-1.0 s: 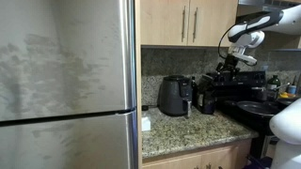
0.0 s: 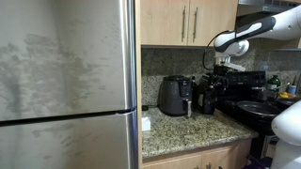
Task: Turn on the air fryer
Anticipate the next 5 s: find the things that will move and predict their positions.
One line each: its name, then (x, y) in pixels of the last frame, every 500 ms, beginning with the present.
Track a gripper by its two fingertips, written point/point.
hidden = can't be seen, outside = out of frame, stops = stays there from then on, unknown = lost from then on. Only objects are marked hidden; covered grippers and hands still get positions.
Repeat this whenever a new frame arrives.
black robot gripper: (210, 89)/(225, 91) (203, 89)/(216, 93) (195, 90)/(207, 95) (189, 91)/(199, 97) (184, 92)/(192, 98) (180, 93)/(187, 99) (181, 93)/(185, 97) (181, 94)/(182, 96) (180, 95)/(181, 96) (179, 94)/(180, 95) (179, 92)/(180, 92)

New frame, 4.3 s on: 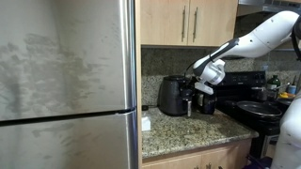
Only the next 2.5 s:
black robot gripper: (180, 95)/(181, 95) (179, 93)/(180, 93) (178, 90)/(179, 91) (178, 88)/(179, 89) (177, 87)/(178, 88) (177, 86)/(178, 86)

